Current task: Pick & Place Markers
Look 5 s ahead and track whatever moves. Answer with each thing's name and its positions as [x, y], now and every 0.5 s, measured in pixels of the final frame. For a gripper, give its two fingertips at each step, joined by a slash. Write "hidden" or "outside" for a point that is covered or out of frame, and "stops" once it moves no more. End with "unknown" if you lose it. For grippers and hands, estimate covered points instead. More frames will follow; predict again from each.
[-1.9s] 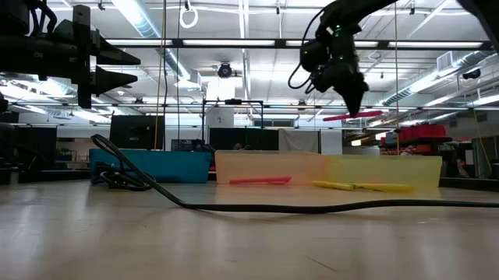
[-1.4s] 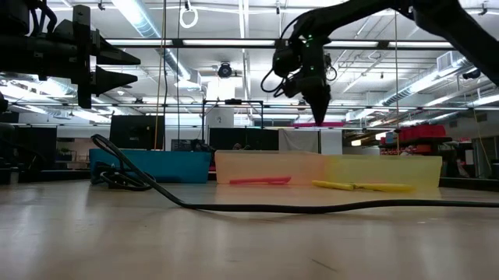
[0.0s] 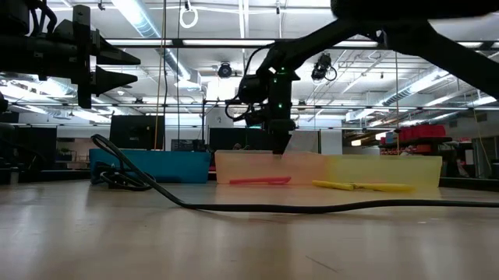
pink marker: [277, 157] [278, 171] [280, 181] stops
robot's right gripper: [278, 162]/[278, 162] [276, 177]/[276, 177] [283, 176]/[283, 176] [285, 173]/[285, 173] [279, 142]/[283, 142] [282, 128]/[290, 129] [300, 124]/[309, 125] [341, 130]/[348, 132] [359, 133]/[367, 136] [368, 152]/[376, 154] [377, 174]/[384, 174]

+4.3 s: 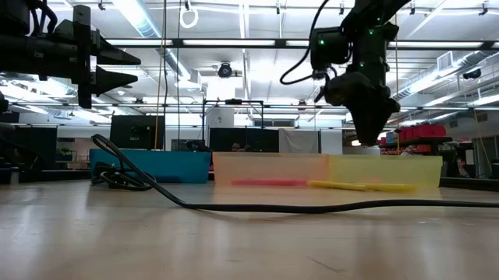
yellow marker: [378, 187] [378, 187] [378, 187] [378, 187] [379, 178] [396, 153] [377, 118] [353, 107] [319, 117] [295, 133] [286, 150]
robot's right gripper: [364, 142]/[372, 145] [372, 165]/[379, 166] [376, 187]/[382, 186] [378, 191]/[381, 191] [378, 183]/[378, 183] [404, 156]/[405, 156] [381, 116]/[381, 116] [366, 107]/[366, 107] [327, 117]/[327, 117] [298, 135]/[298, 135] [292, 147]/[292, 147]

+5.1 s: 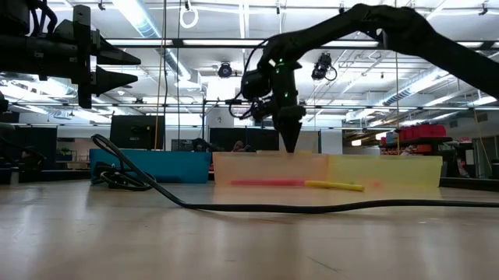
yellow marker: [285, 153] [279, 169] [277, 174] [276, 176] [275, 180] stops
robot's right gripper: [292, 153]/[292, 153] [286, 173]/[286, 173] [281, 174]/[281, 174] [280, 174]/[278, 174] [276, 174]/[274, 173] [268, 156]/[270, 154] [263, 130]/[275, 131] [267, 129]/[281, 131] [279, 125]/[294, 128] [316, 148]/[332, 151] [322, 155]/[339, 157]

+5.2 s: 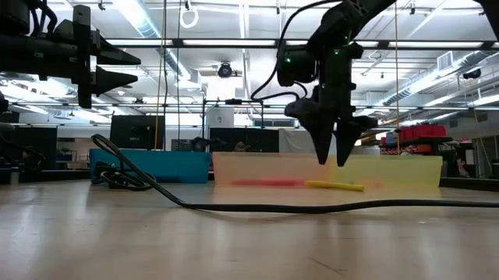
yellow marker: [334, 185] [334, 185] [334, 185] [336, 185] [339, 166] [336, 134] [327, 114] [303, 113] [281, 129] [277, 139] [279, 155]
robot's right gripper: [325, 164]/[341, 165] [333, 181]/[349, 182] [337, 190]/[351, 190] [346, 191]/[347, 190] [348, 172]/[348, 172] [352, 134]/[352, 134] [345, 114]/[345, 114] [319, 113]/[319, 113] [291, 129]/[291, 129] [288, 139]/[288, 139] [290, 163]/[290, 163]

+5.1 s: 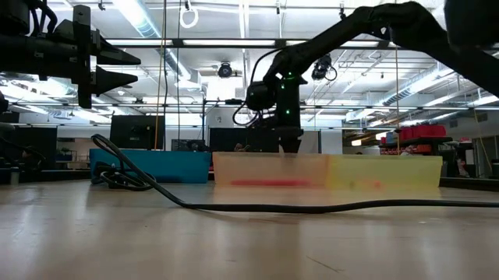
yellow marker: [279, 158] [282, 173] [282, 179] stops
robot's right gripper: [290, 167]/[290, 167] [295, 179]/[295, 179] [295, 180]/[295, 179] [280, 145]/[283, 144] [259, 99]/[265, 100] [289, 76]/[300, 79] [316, 67]/[330, 76] [353, 93]/[366, 101] [369, 92]/[383, 99] [380, 100]/[394, 109] [381, 93]/[394, 102]

